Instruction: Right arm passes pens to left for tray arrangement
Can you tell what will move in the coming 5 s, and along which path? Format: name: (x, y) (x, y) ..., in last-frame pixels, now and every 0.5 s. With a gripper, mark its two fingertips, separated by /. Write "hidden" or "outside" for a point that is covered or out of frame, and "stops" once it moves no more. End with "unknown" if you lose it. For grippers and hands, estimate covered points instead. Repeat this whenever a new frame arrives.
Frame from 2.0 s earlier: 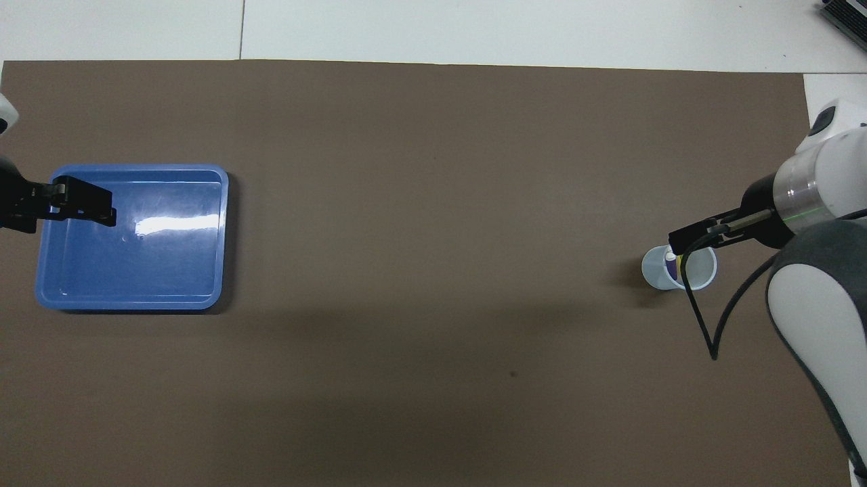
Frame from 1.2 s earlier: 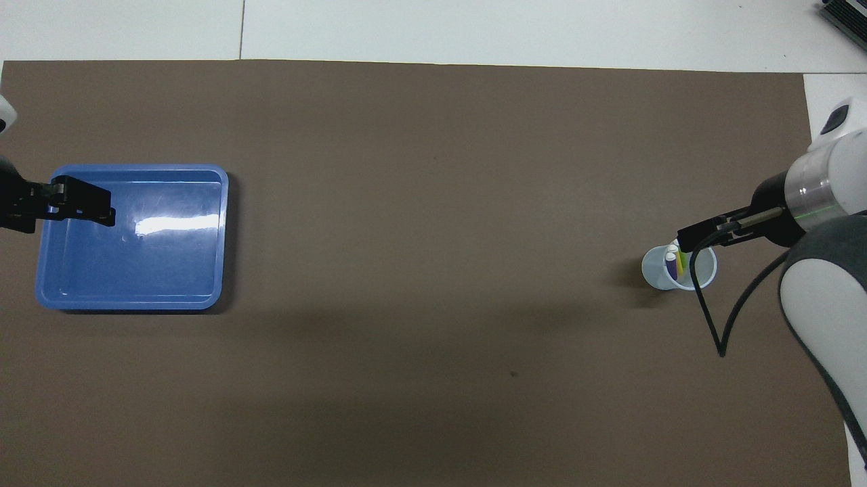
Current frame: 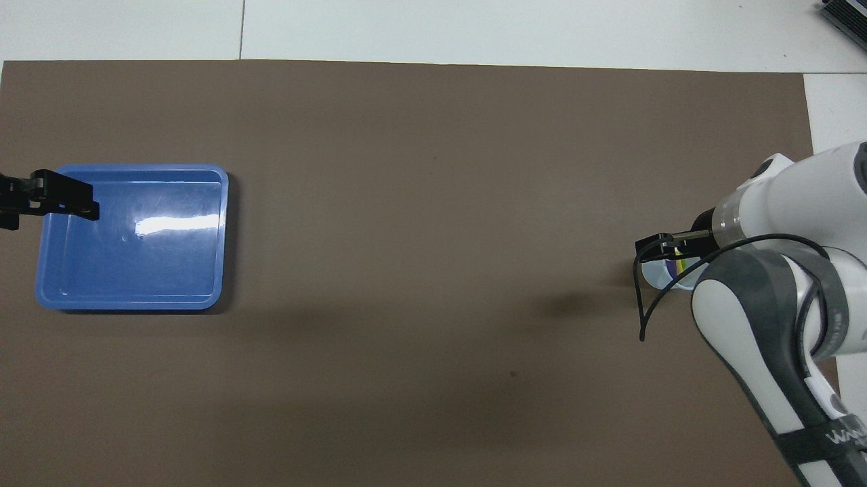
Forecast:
purple pen: (672, 266) (672, 266) hidden (672, 266) (672, 265) (676, 263) (683, 260) (617, 257) (509, 238) (421, 245) (412, 251)
robot's left gripper: (90, 210)/(14, 220) (136, 210)/(62, 216) (161, 221)/(90, 233) (180, 233)/(110, 247) (232, 248)/(173, 273) (282, 246)/(240, 283) (310, 233)/(281, 278) (335, 242)/(306, 291) (367, 234)/(353, 289) (392, 230)/(394, 288) (386, 229)/(395, 281)
robot's right gripper: (700, 252)/(644, 256) (687, 262)/(644, 261) (677, 263)/(645, 262) (682, 264)/(656, 262) (680, 260)/(666, 259) (689, 262)/(678, 262) (705, 260)/(693, 260) (637, 260)/(624, 261) (513, 240)/(502, 237) (426, 257)/(414, 254) (422, 260)/(411, 257)

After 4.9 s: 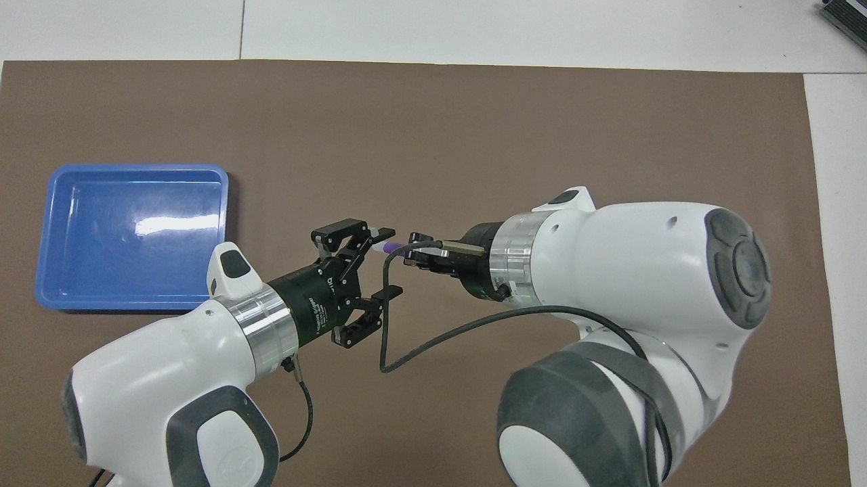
purple pen: (412, 252) (413, 250) (413, 250) (412, 251) (409, 252) (404, 257) (358, 274) (281, 294) (193, 284) (178, 269) (175, 255)
robot's left gripper: (388, 229)/(396, 284) (381, 223)/(392, 274) (389, 224)/(398, 268) (398, 230)/(405, 260) (400, 236)/(403, 247) (408, 242)/(411, 254) (375, 266)/(371, 277) (290, 283)/(281, 289) (203, 273)/(192, 275) (187, 261)/(177, 262) (183, 245)/(172, 246)
robot's right gripper: (422, 261)/(410, 258) (423, 260)/(412, 256) (423, 260)/(412, 256) (423, 260)/(412, 256) (423, 263)/(412, 260) (452, 259)/(414, 247) (583, 253)/(524, 254) (694, 242)/(636, 252) (721, 260)/(666, 258) (695, 262)/(648, 254) (683, 260)/(656, 256)

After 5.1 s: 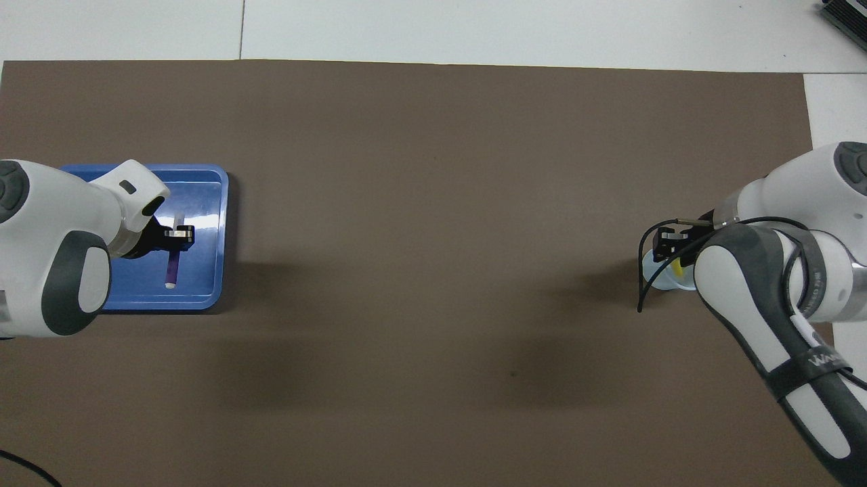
purple pen: (175, 253) (181, 244) (188, 241) (186, 241) (186, 241) (186, 241) (186, 241) (186, 241) (186, 241) (186, 241) hidden
yellow pen: (680, 266) (680, 266) (680, 264) (679, 259) (665, 260) (651, 261) (568, 252) (477, 252) (416, 256) (387, 266) (378, 273)
robot's left gripper: (183, 243)/(173, 244) (188, 232)/(179, 233) (192, 232)/(182, 232) (203, 233)/(162, 232) (207, 217)/(159, 226) (209, 193)/(162, 213) (230, 174)/(191, 216) (267, 161)/(241, 220) (301, 144)/(300, 210) (333, 162)/(341, 229) (348, 197)/(350, 262)
robot's right gripper: (683, 260)/(657, 256) (689, 258)/(662, 254) (683, 254)/(669, 252) (691, 258)/(681, 256) (714, 260)/(701, 260) (673, 264)/(660, 265) (588, 251)/(576, 250) (486, 265)/(474, 262) (427, 270)/(416, 265) (396, 281)/(385, 276) (386, 286)/(375, 281)

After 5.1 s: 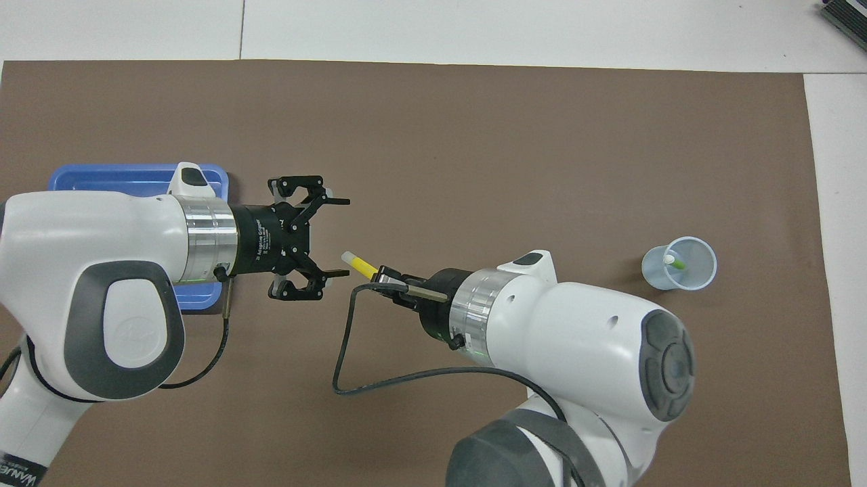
yellow pen: (375, 275) (377, 276) (377, 276) (379, 273) (379, 272) (378, 268) (313, 278) (240, 284) (158, 281) (136, 264) (134, 252)
robot's left gripper: (344, 202)/(344, 266) (346, 214)/(347, 277) (357, 227)/(357, 273) (367, 245)/(367, 266) (368, 251)/(368, 265) (368, 253)/(367, 265) (322, 265)/(317, 276) (249, 269)/(240, 275) (156, 265)/(145, 267) (146, 249)/(136, 250) (142, 236)/(132, 236)
robot's right gripper: (386, 287)/(376, 283) (388, 288)/(378, 284) (388, 289)/(378, 285) (389, 288)/(379, 283) (393, 284)/(382, 280) (398, 290)/(374, 280) (524, 264)/(469, 248) (658, 239)/(598, 250) (714, 243)/(658, 259) (692, 248)/(646, 262) (688, 250)/(648, 262)

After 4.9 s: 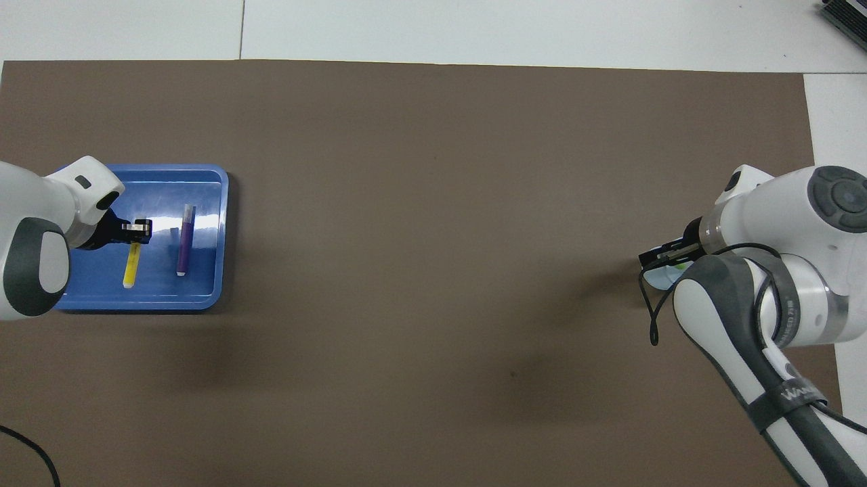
green pen: (675, 262) (675, 262) (675, 262) (675, 262) (675, 262) (675, 262) (676, 261) (677, 260) (673, 257) (644, 258) (545, 257)
robot's left gripper: (143, 236)/(133, 237) (141, 232)/(131, 232) (145, 229)/(131, 229) (160, 226)/(120, 228) (152, 206)/(107, 213) (151, 194)/(100, 205) (159, 195)/(109, 214) (184, 205)/(134, 229) (185, 205)/(136, 231) (205, 205)/(159, 238) (244, 181)/(219, 236)
robot's right gripper: (688, 249)/(648, 261) (690, 255)/(654, 265) (680, 258)/(660, 264) (678, 257)/(662, 261) (684, 253)/(661, 259) (685, 243)/(659, 250) (689, 245)/(673, 249) (687, 245)/(678, 247) (712, 234)/(702, 238) (679, 228)/(668, 235) (564, 221)/(552, 221)

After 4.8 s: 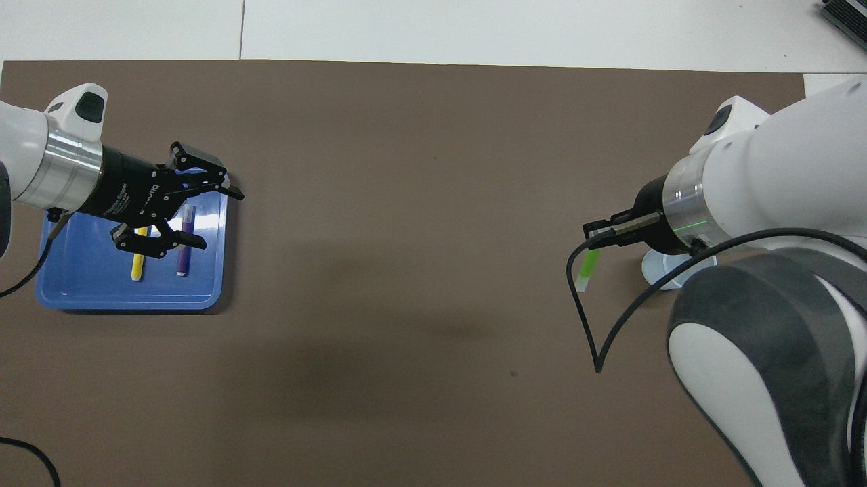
green pen: (591, 261) (484, 252) (408, 254) (390, 257) (389, 257) (389, 257) (386, 262) (384, 272) (372, 282) (299, 287) (150, 297)
robot's left gripper: (237, 194)/(203, 239) (264, 174)/(255, 230) (327, 192)/(323, 255) (343, 207)/(350, 267) (366, 218)/(377, 277) (386, 234)/(398, 292) (393, 250)/(397, 271) (390, 251)/(393, 265) (390, 270)/(391, 283) (323, 282)/(319, 293) (163, 290)/(151, 294)
robot's right gripper: (606, 235)/(594, 238) (499, 231)/(489, 228) (430, 241)/(420, 236) (419, 251)/(410, 245) (419, 251)/(410, 244) (419, 251)/(411, 245) (419, 253)/(410, 247) (416, 255)/(407, 249) (447, 268)/(404, 237) (556, 268)/(498, 255) (663, 246)/(602, 246)

